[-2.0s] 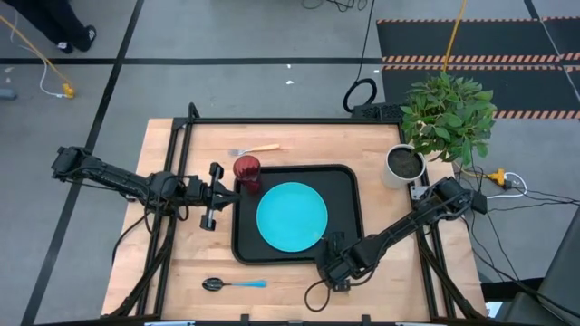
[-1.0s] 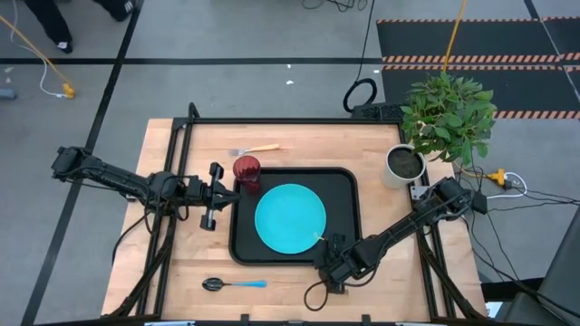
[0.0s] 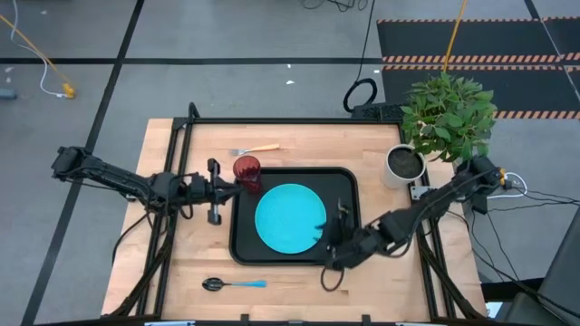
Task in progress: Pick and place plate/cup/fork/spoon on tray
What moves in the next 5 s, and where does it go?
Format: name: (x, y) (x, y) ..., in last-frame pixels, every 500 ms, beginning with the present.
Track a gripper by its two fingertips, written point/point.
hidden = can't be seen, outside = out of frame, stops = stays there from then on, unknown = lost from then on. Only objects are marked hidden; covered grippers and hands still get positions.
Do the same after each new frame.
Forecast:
robot's left gripper: (244, 187)/(244, 188) (241, 175)/(242, 176) (229, 135)/(229, 136) (238, 118)/(238, 119) (245, 129)/(245, 130) (248, 130)/(249, 138) (250, 140)/(249, 147) (249, 142)/(249, 149) (249, 147)/(250, 155) (249, 149)/(249, 150) (242, 133)/(243, 133)
robot's right gripper: (313, 237)/(315, 228) (302, 197)/(304, 189) (304, 191)/(306, 183) (320, 182)/(322, 174) (332, 166)/(336, 158) (333, 159)/(336, 151) stops

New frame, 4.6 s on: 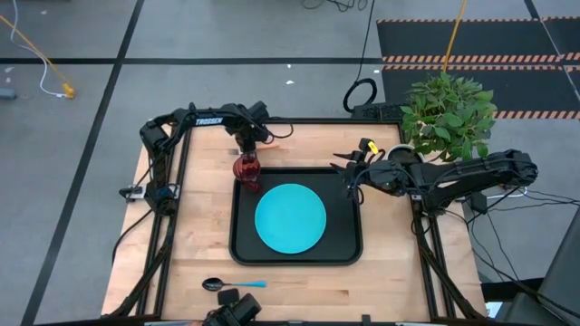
fork with orange handle: (255, 149) (264, 146) (274, 142) (285, 154) (295, 165) (300, 169) (304, 176) (314, 183) (331, 190) (338, 201) (338, 217)
robot's left gripper: (248, 148)/(248, 149) (243, 126)/(243, 127) (264, 120)/(263, 121) (284, 153)/(284, 154) (295, 157)/(294, 158) (299, 163)/(298, 164) (300, 161)/(297, 163) (277, 124)/(278, 125) (260, 127)/(260, 127) (245, 146)/(245, 146) (243, 156)/(243, 156)
robot's right gripper: (331, 160)/(335, 153) (331, 160)/(334, 152) (331, 154)/(335, 147) (329, 169)/(331, 162) (310, 187)/(312, 181) (306, 183)/(307, 177) (310, 180)/(310, 178) (321, 193)/(322, 191) (330, 202)/(331, 201) (336, 214)/(337, 214) (333, 229)/(334, 229)

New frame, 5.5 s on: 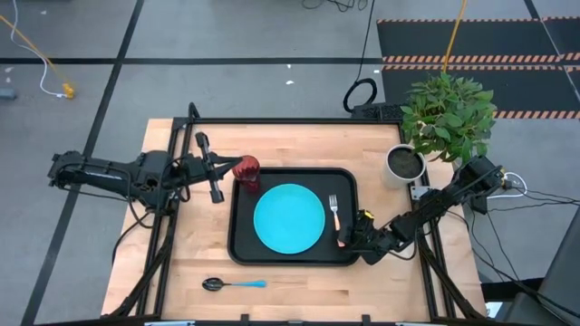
robot's right gripper: (330, 232)/(333, 233) (327, 232)/(332, 233) (325, 239)/(330, 239) (325, 238)/(331, 238) (332, 229)/(336, 226) (327, 227)/(329, 219) (325, 219)/(325, 211) (324, 206)/(324, 198) (321, 206)/(320, 199) (319, 209)/(318, 202) (315, 212)/(314, 204)

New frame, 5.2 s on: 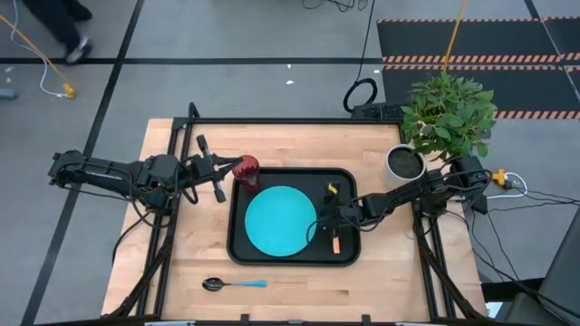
spoon with blue handle: (234, 284) (234, 284) (234, 284) (234, 284) (234, 284) (234, 284) (234, 284) (239, 288) (256, 293) (282, 292) (308, 291)
robot's left gripper: (243, 158)/(243, 159) (243, 159)/(243, 160) (243, 160)/(243, 161) (243, 171)/(244, 172) (241, 177)/(242, 178) (234, 190)/(235, 191) (234, 192)/(234, 193) (234, 192)/(234, 193) (233, 193)/(233, 194) (232, 198)/(232, 199) (232, 199)/(232, 199)
robot's right gripper: (316, 208)/(315, 201) (335, 212)/(337, 205) (327, 228)/(329, 223) (297, 237)/(296, 231) (271, 280)/(271, 273) (252, 288)/(252, 281) (256, 289)/(255, 283) (268, 287)/(267, 282) (290, 286)/(290, 286) (330, 285)/(330, 285) (332, 289)/(332, 289)

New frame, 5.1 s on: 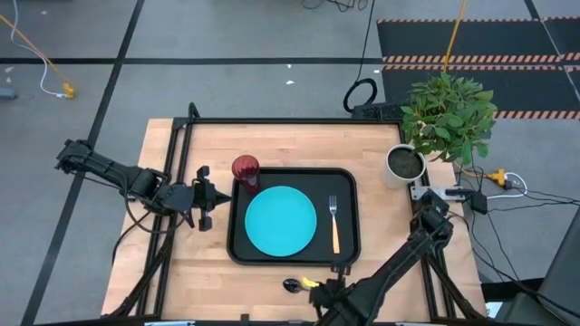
spoon with blue handle: (314, 291) (314, 291) (314, 289) (318, 295) (332, 264) (338, 225) (342, 223) (345, 222) stops
robot's left gripper: (232, 199)/(232, 199) (230, 199)/(230, 199) (231, 199)/(231, 199) (233, 198)/(233, 198) (232, 196)/(232, 197) (227, 190)/(227, 190) (222, 185)/(222, 186) stops
robot's right gripper: (326, 290)/(326, 288) (311, 297)/(314, 286) (314, 292)/(316, 286) (319, 297)/(319, 297) (327, 267)/(327, 267) (338, 225)/(338, 225) (344, 220)/(344, 220) (345, 222)/(345, 222) (344, 222)/(344, 222) (340, 222)/(344, 222) (339, 222)/(345, 222)

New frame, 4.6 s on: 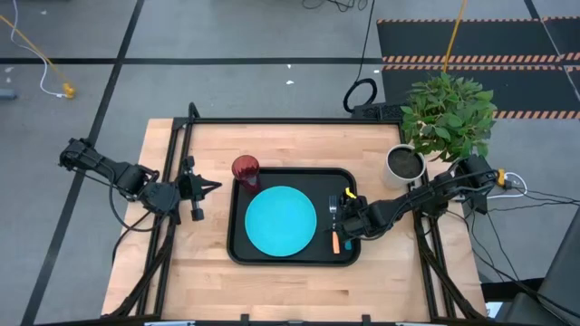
robot's left gripper: (222, 184)/(222, 185) (222, 184)/(222, 185) (222, 185)/(223, 185) (228, 184)/(228, 184) (227, 171)/(227, 172) (221, 160)/(221, 160) stops
robot's right gripper: (340, 222)/(344, 223) (338, 222)/(344, 222) (333, 213)/(338, 212) (306, 211)/(308, 203) (314, 184)/(319, 178) (319, 215)/(323, 210) (327, 213)/(333, 210) (331, 212)/(338, 211) (327, 217)/(333, 217) stops

